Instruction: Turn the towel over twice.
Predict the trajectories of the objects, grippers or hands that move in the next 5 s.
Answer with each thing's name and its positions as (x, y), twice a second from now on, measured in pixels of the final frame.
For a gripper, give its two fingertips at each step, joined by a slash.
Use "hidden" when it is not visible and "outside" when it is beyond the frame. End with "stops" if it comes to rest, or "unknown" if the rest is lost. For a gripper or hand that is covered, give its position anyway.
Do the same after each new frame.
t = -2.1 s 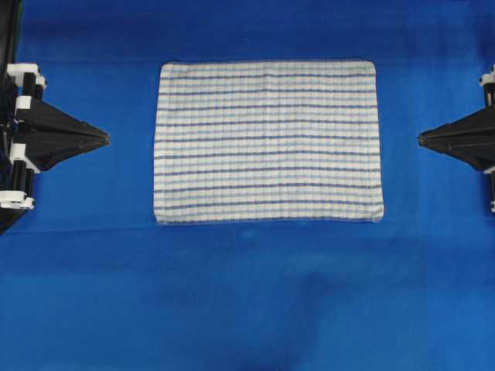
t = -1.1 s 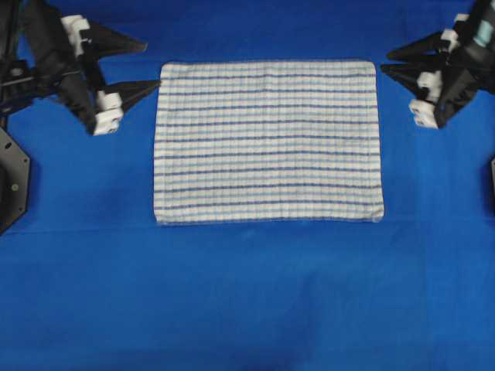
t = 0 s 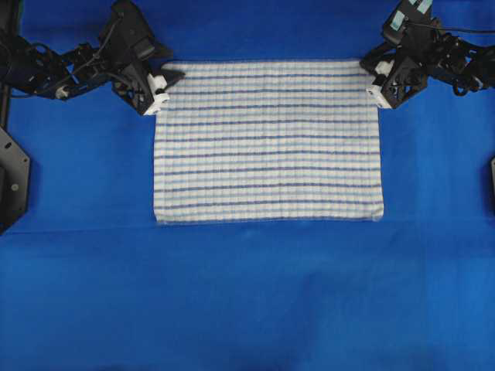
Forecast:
blue-striped white towel: (268, 141) (267, 128) (266, 107) (266, 52) (266, 29) (267, 40) (262, 98) (260, 132) (259, 152) (261, 156) (262, 161)
robot's left gripper: (172, 49)/(183, 68) (174, 60)/(176, 63) (176, 20)/(178, 23) outside outside outside (157, 90)/(158, 94) (162, 170)/(162, 174) (163, 211)/(162, 215) (170, 219)/(170, 223) (172, 212)/(170, 230)
robot's right gripper: (358, 70)/(372, 52) (361, 67)/(370, 56) (365, 29)/(375, 18) outside outside outside (375, 105)/(379, 88) (367, 191)/(369, 175) (365, 225)/(367, 209) (370, 227)/(372, 211) (369, 227)/(372, 211)

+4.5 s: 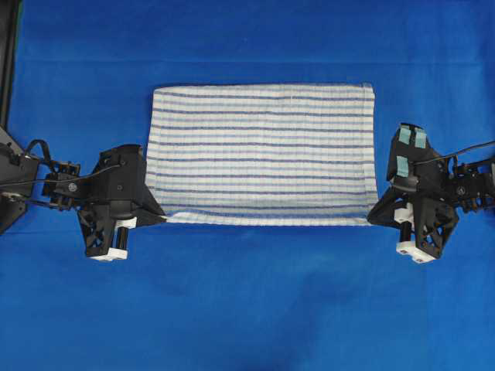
blue-striped white towel: (261, 156) (262, 161) (262, 165) (262, 165) (262, 165) (262, 165) (261, 163) (261, 156) (263, 84) (263, 29) (265, 21)
robot's left gripper: (170, 219)/(170, 223) (173, 211)/(170, 231) (175, 181)/(169, 228) (160, 100)/(163, 151) (160, 56)/(172, 103) (174, 60)/(187, 100) (176, 80)/(179, 89) (180, 67)/(182, 71) outside outside outside
robot's right gripper: (370, 227)/(372, 211) (369, 227)/(371, 211) (361, 215)/(365, 172) (370, 131)/(384, 87) (368, 93)/(388, 56) (348, 108)/(367, 75) (354, 99)/(362, 85) (357, 87)/(363, 77) (371, 6)/outside outside outside

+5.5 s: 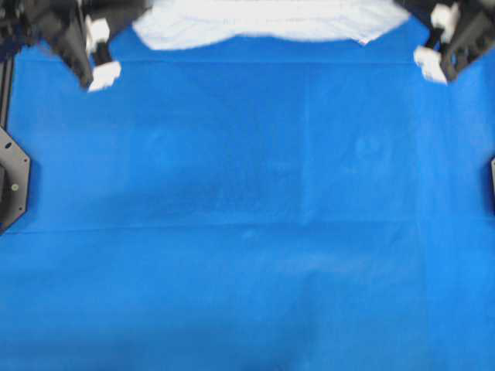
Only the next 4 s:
blue-striped white towel: (268, 14) (262, 100) (257, 128) (258, 135) (258, 142) stops
robot's left gripper: (155, 1)/(157, 7) (148, 112)/(148, 117) (144, 183)/(144, 187) (153, 192)/(153, 197) (161, 186)/(156, 219) (160, 173)/(152, 224) (136, 119)/(135, 175) (89, 118)/(85, 175) (74, 130)/(70, 184)
robot's right gripper: (395, 11)/outside (383, 130)/(388, 115) (370, 188)/(374, 174) (373, 202)/(376, 188) (372, 214)/(384, 172) (372, 202)/(384, 157) (379, 168)/(391, 116) (428, 132)/(447, 80) (425, 155)/(439, 112)

